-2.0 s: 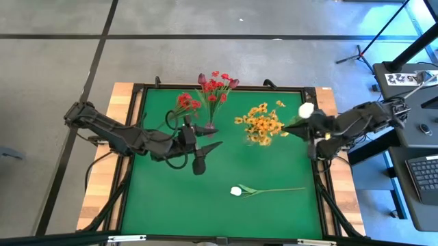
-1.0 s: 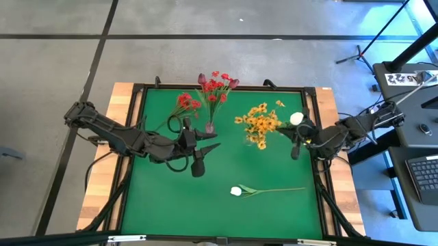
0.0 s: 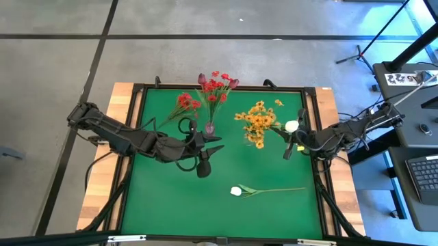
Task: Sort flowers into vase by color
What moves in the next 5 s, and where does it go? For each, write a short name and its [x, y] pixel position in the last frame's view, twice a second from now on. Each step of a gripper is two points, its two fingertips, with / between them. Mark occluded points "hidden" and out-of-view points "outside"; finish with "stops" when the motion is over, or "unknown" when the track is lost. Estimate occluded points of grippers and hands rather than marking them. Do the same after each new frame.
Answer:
white tulip: [278, 130] [269, 134] [263, 129] [261, 117] [259, 107] [255, 112] [251, 116] stops
yellow flower bunch: [258, 124] [257, 123] [253, 111] [252, 108] [249, 107] [250, 110] [252, 112] stops
clear glass vase: [250, 137] [248, 136] [245, 127] [244, 125] [244, 125] [245, 127] stops
robot's left gripper: [222, 139]/[224, 145] [223, 140]/[225, 146] [223, 140]/[225, 146] [223, 140]/[225, 146] [223, 140]/[225, 146] [223, 141]/[225, 148] [223, 141]/[225, 148] [223, 142]/[225, 148] [223, 142]/[225, 148] [222, 143]/[224, 149] [226, 150]/[228, 156]
robot's right gripper: [271, 126]/[271, 126] [264, 133]/[264, 133] [259, 131]/[259, 131] [258, 120]/[258, 120] [256, 108]/[256, 108] [249, 117]/[249, 117] [252, 120]/[254, 115] [269, 122]/[271, 114] [278, 141]/[276, 131] [265, 185]/[263, 174] [263, 196]/[262, 186]

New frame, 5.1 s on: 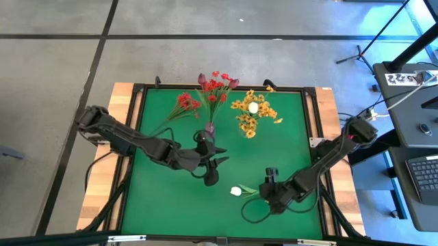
white tulip: [259, 191] [259, 191] [259, 192] [261, 175] [269, 155] [274, 142] [278, 129] [281, 115] [276, 111] [272, 111] [265, 114]
robot's right gripper: [262, 197]/[261, 187] [259, 196]/[259, 187] [259, 194]/[259, 193] [261, 177]/[261, 176] [267, 161]/[267, 161] [253, 175]/[253, 175] [272, 136]/[272, 136] [276, 114]/[276, 114] [271, 110]/[271, 110] [266, 108]/[266, 108] [260, 110]/[260, 110]

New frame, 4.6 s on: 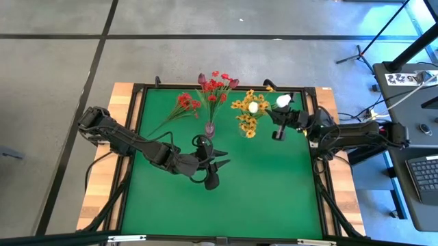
white tulip: [250, 118] [250, 118] [249, 119] [248, 119] [251, 119] [255, 119] [257, 119] [264, 118] [263, 118] [265, 118] [269, 118]
white tulip: [271, 111] [263, 114] [255, 118] [251, 119] [256, 121] [262, 125] [265, 127] [271, 127] [270, 127] [271, 126] [274, 125]
yellow flower bunch: [253, 113] [252, 114] [251, 115] [252, 114] [255, 115] [257, 115] [259, 115] [266, 114] [264, 115] [265, 115] [269, 113]
clear glass vase: [246, 130] [246, 130] [246, 130] [246, 130] [247, 130] [249, 131] [250, 130] [253, 130] [255, 130] stops
robot's left gripper: [228, 154]/[230, 160] [228, 154]/[230, 160] [228, 154]/[229, 160] [227, 154]/[229, 160] [227, 154]/[229, 160] [227, 153]/[229, 159] [227, 154]/[228, 159] [226, 145]/[228, 151] stops
robot's right gripper: [266, 107]/[266, 107] [257, 112]/[257, 111] [249, 118]/[249, 117] [248, 121]/[248, 120] [255, 121]/[255, 118] [258, 125]/[259, 118] [261, 128]/[263, 117] [267, 126]/[269, 115] [263, 124]/[266, 114] [267, 126]/[269, 116] [271, 124]/[274, 113]

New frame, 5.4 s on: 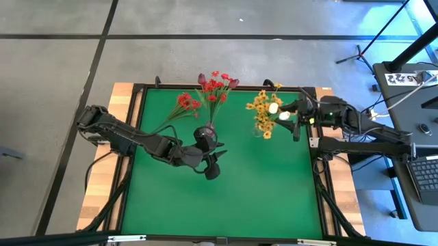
robot's left gripper: [224, 145]/[227, 151] [224, 145]/[226, 151] [212, 131]/[215, 136] [184, 115]/[187, 119] [179, 109]/[183, 113] [176, 113]/[180, 116] [170, 119]/[174, 121] [168, 119]/[172, 122] stops
robot's right gripper: [274, 120]/[277, 109] [279, 116]/[281, 105] [297, 117]/[296, 104] [299, 125]/[297, 118] [296, 129]/[295, 126] [295, 130]/[294, 127] [291, 128]/[290, 125] [301, 107]/[302, 104] [302, 103]/[303, 101] [313, 100]/[314, 97] [311, 103]/[312, 100]

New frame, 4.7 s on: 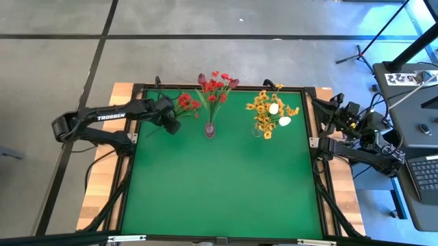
red flower sprig: [179, 111] [179, 111] [179, 98] [178, 83] [180, 71] [192, 73] [200, 93] [211, 101] [213, 100] stops
robot's left gripper: [167, 121]/[172, 124] [164, 119]/[171, 123] [165, 122]/[171, 125] [171, 115]/[171, 115] [174, 88]/[174, 88] [192, 93]/[192, 93] [201, 112]/[201, 112] [212, 114]/[212, 114] stops
robot's right gripper: [312, 102]/[313, 99] [310, 103]/[310, 102] [307, 105]/[307, 105] [307, 105]/[307, 105] [305, 107]/[305, 107] [304, 107]/[304, 107] [304, 108]/[304, 108] stops

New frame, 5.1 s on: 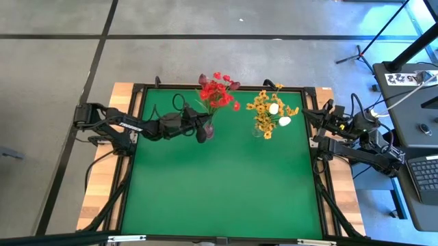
robot's left gripper: [213, 115]/[213, 115] [211, 119]/[211, 119] [210, 118]/[212, 121] [202, 115]/[205, 121] [193, 117]/[195, 121] [179, 115]/[179, 115] [176, 119]/[176, 119] [173, 120]/[173, 120] [169, 121]/[169, 121] [167, 120]/[167, 120] [169, 123]/[169, 123]
robot's right gripper: [302, 110]/[302, 110] [301, 111]/[301, 111] [302, 110]/[302, 110] [302, 110]/[302, 110] [307, 108]/[307, 108] [308, 109]/[308, 109] [295, 113]/[295, 113] [294, 114]/[294, 114] [292, 127]/[292, 127] [281, 128]/[281, 128] [278, 137]/[278, 137]

